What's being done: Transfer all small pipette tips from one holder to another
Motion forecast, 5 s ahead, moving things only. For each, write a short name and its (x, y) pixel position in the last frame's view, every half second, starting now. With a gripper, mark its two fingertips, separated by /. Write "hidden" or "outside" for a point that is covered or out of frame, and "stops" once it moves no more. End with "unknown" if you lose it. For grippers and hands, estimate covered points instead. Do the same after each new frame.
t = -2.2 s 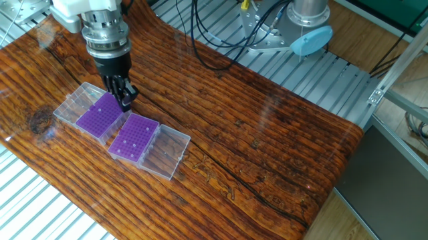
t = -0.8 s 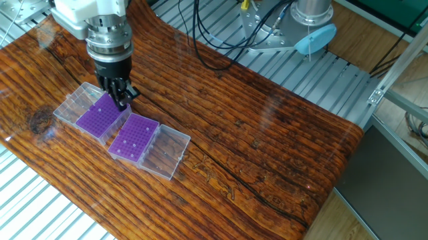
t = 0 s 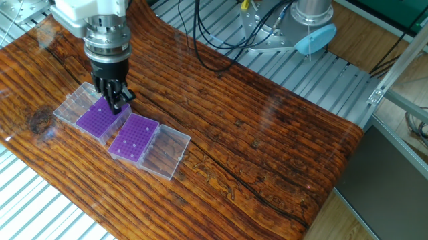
small clear pipette tip: (116, 111) (113, 113) (114, 105) (116, 92) (114, 89) (113, 87) (112, 87) (112, 88) (111, 88) stops
gripper: (116, 111)/(116, 111) (113, 112)/(112, 112) (114, 105)/(113, 105) (115, 89)/(114, 89) (113, 85)/(112, 85) (112, 83)/(112, 83) (110, 83)/(110, 83) (111, 84)/(111, 84) (110, 85)/(110, 85) stops

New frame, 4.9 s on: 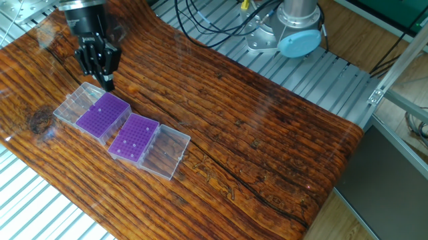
small clear pipette tip: (110, 91) (111, 91) (111, 93) (113, 95) (116, 95) (122, 93) (125, 93) (126, 95) (127, 96) stops
gripper: (109, 88)/(109, 88) (110, 89)/(110, 89) (110, 91)/(110, 91) (112, 93)/(112, 93) (116, 93)/(116, 93) (123, 91)/(122, 92) (126, 92)/(126, 92) (126, 93)/(126, 94) (127, 96)/(126, 96) stops

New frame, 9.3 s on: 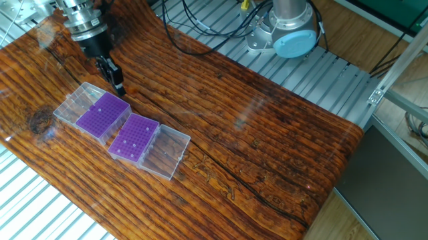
small clear pipette tip: (122, 95) (121, 94) (119, 93) (117, 94) (115, 98) stops
gripper: (122, 95)/(122, 95) (124, 93)/(123, 93) (121, 90)/(121, 90) (117, 93)/(117, 93) (116, 99)/(116, 99) (112, 100)/(112, 100) (111, 101)/(111, 101) (112, 99)/(111, 99) stops

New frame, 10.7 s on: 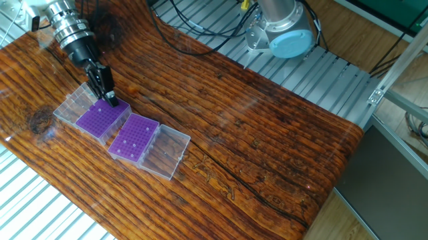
purple pipette tip box with clear lid: (93, 113) (93, 113) (92, 112) (93, 112) (93, 112) (92, 111) (91, 110) (90, 108) (90, 106) (84, 95) (82, 90)
small clear pipette tip: (115, 105) (116, 105) (116, 104) (116, 105) (116, 106) (115, 106) (114, 105) (114, 105) (118, 109) (112, 97) (110, 92)
gripper: (117, 105)/(117, 105) (117, 105)/(117, 105) (116, 105)/(116, 105) (116, 106)/(116, 106) (115, 107)/(115, 107) (114, 106)/(114, 106) (112, 108)/(112, 108) (114, 109)/(112, 109) (114, 110)/(112, 108) (112, 92)/(107, 88) (111, 77)/(105, 72)

